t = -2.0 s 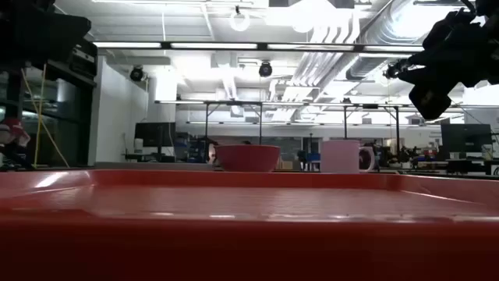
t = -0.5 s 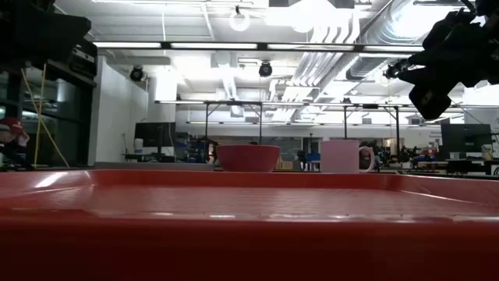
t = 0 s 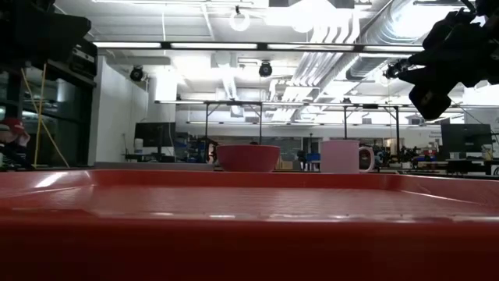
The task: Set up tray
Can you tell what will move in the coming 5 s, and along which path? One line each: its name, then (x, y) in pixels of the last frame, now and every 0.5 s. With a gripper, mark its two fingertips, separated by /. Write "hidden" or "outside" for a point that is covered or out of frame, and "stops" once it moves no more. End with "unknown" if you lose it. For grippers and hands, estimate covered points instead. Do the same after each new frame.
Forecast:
robot's left gripper: (87, 28)/(82, 25) (87, 25)/(82, 22) (96, 29)/(92, 25) (115, 44)/(113, 40) (119, 38)/(117, 33) (122, 28)/(121, 25) (129, 27)/(129, 24) (141, 27)/(142, 25) (120, 34)/(123, 32) (109, 57)/(112, 56) (112, 81)/(115, 80)
robot's right gripper: (408, 62)/(402, 73) (408, 62)/(402, 73) (408, 62)/(401, 73) (389, 48)/(385, 59) (387, 45)/(383, 56) stops

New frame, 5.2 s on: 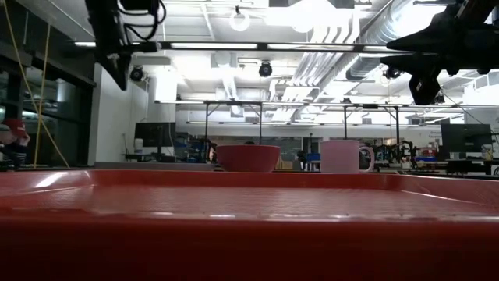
robot's left gripper: (123, 90)/(126, 90) (125, 102)/(127, 102) (122, 103)/(125, 103) (122, 103)/(125, 103) (143, 105)/(145, 105) (163, 113)/(165, 113) (155, 100)/(157, 98) (157, 87)/(158, 85) (162, 77)/(163, 75) (156, 58)/(156, 56) (141, 55)/(141, 52)
robot's right gripper: (385, 48)/(382, 58) (385, 48)/(382, 58) (385, 48)/(382, 58) (384, 50)/(381, 59) (382, 54)/(380, 63) (379, 61)/(378, 69) (378, 69)/(378, 76) (380, 84)/(382, 89) (381, 87)/(384, 91) (381, 89)/(384, 92) (378, 95)/(381, 96)

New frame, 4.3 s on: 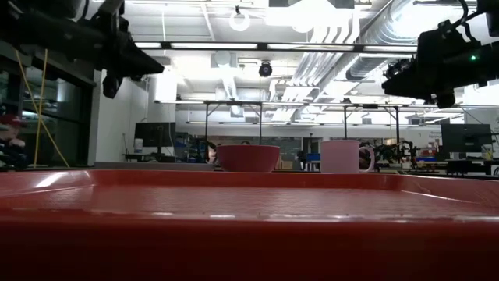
robot's left gripper: (161, 69)/(161, 66) (145, 53)/(145, 50) (136, 60)/(136, 57) (133, 72)/(133, 69) (129, 81)/(130, 79) (128, 83)/(129, 81) (127, 85)/(128, 83) stops
robot's right gripper: (382, 88)/(385, 91) (381, 89)/(384, 91) (371, 106)/(374, 106) (361, 116)/(364, 116) (358, 112)/(362, 114) (343, 110)/(348, 112) (350, 126)/(354, 127) (353, 137)/(358, 136) (351, 136)/(356, 136) (347, 135)/(352, 135) (345, 144)/(350, 144)

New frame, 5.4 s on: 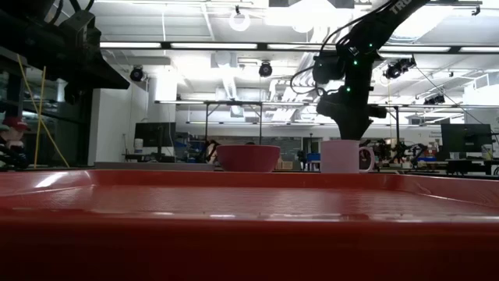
pink mug: (345, 157) (345, 157) (344, 157) (343, 157) (343, 157) (338, 154) (332, 151) (318, 134) (299, 110) (281, 85) (251, 71)
robot's left gripper: (127, 87)/(127, 85) (127, 87)/(127, 85) (126, 88)/(126, 86) (125, 90)/(125, 88) (121, 94)/(122, 92) (121, 94)/(122, 92) (121, 94)/(122, 92) (121, 94)/(122, 92) (120, 96)/(121, 94) (115, 102)/(116, 100) (111, 107)/(112, 105)
robot's right gripper: (345, 148)/(350, 148) (347, 148)/(350, 148) (348, 148)/(349, 148) (349, 148)/(349, 148) (348, 148)/(348, 148) (340, 140)/(340, 140) (336, 133)/(336, 133) (326, 130)/(326, 130) (314, 120)/(314, 120) (287, 72)/(287, 72) (268, 60)/(268, 60)

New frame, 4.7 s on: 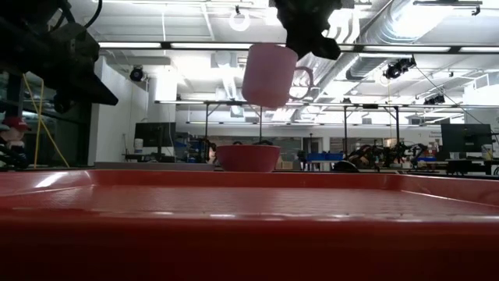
pink mug: (274, 76) (235, 67) (197, 59) (179, 67) (175, 87) (169, 104) (163, 120) (157, 136) (152, 141) (149, 140) (147, 142)
robot's left gripper: (115, 103)/(115, 101) (109, 109)/(109, 107) (103, 109)/(104, 107) (102, 109)/(103, 106) (103, 108)/(104, 105) (121, 76)/(121, 72) (113, 62)/(113, 57) stops
robot's right gripper: (284, 64)/(284, 64) (254, 63)/(254, 63) (211, 48)/(211, 48) (199, 56)/(199, 56) (190, 79)/(190, 79) (189, 84)/(189, 84) (178, 99)/(178, 99) (172, 117)/(172, 117) (168, 115)/(168, 115) (165, 112)/(165, 112) (165, 112)/(165, 112)

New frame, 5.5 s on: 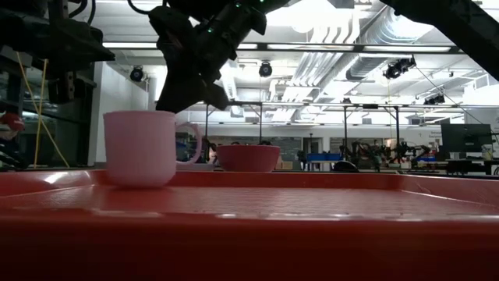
robot's left gripper: (111, 61)/(111, 56) (109, 63)/(109, 58) (109, 63)/(109, 59) (112, 65)/(112, 61) (113, 70)/(114, 65) (115, 91)/(116, 86) (124, 82)/(126, 77) (126, 94)/(128, 90) (127, 94)/(129, 90) (124, 108)/(127, 105) (127, 90)/(129, 86)
robot's right gripper: (159, 108)/(162, 110) (160, 107)/(164, 111) (166, 91)/(169, 95) (203, 76)/(205, 78) (231, 81)/(233, 83) (250, 61)/(251, 63) (257, 50)/(258, 52) (280, 2)/(281, 4) (319, 0)/(320, 3) (328, 18)/(329, 21) (330, 24)/(330, 27)

